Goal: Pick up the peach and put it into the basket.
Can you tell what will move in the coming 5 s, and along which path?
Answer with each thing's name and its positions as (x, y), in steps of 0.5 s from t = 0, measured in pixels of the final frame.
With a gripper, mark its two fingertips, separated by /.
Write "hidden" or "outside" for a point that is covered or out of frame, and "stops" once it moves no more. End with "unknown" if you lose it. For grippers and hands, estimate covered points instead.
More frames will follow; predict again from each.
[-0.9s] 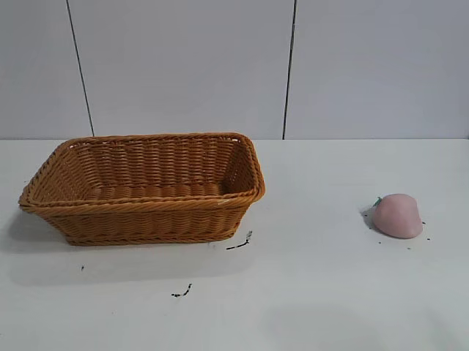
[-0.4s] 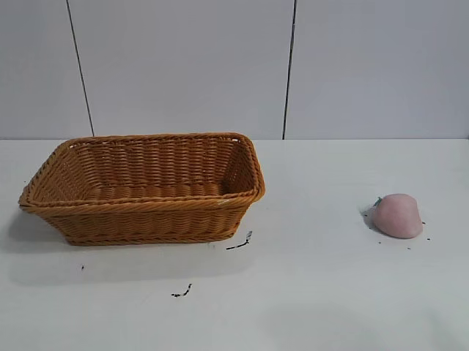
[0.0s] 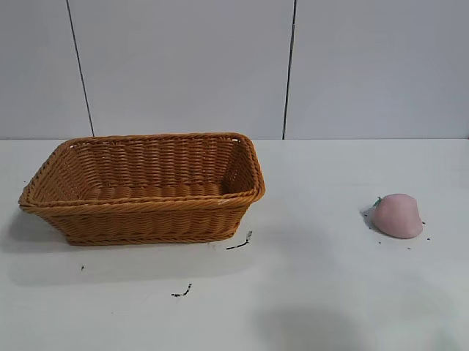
pink peach: (397, 216) (397, 216) (397, 216) (397, 216) (399, 216) (403, 212) (403, 127) (324, 56) (180, 113) (176, 163) (169, 183)
black robot gripper: outside (460, 139)/(468, 137) (399, 164)/(465, 163) (373, 212)/(444, 210) (371, 221)/(434, 221) (399, 222)/(420, 214) (400, 137)/(420, 127) (321, 67)/(341, 56) (180, 127)/(194, 115) (171, 176)/(189, 166) (168, 134)/(216, 123)

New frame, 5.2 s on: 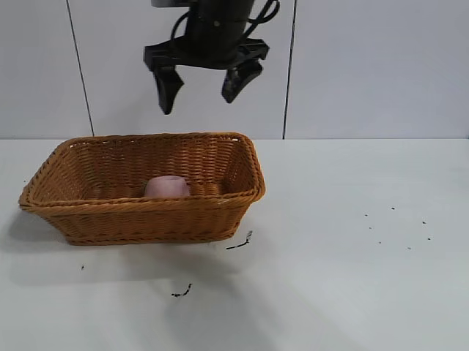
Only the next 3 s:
black robot gripper: (166, 114)/(229, 103) (273, 94)/(333, 88) (349, 69)/(414, 69) (415, 42)/(468, 45) outside outside outside

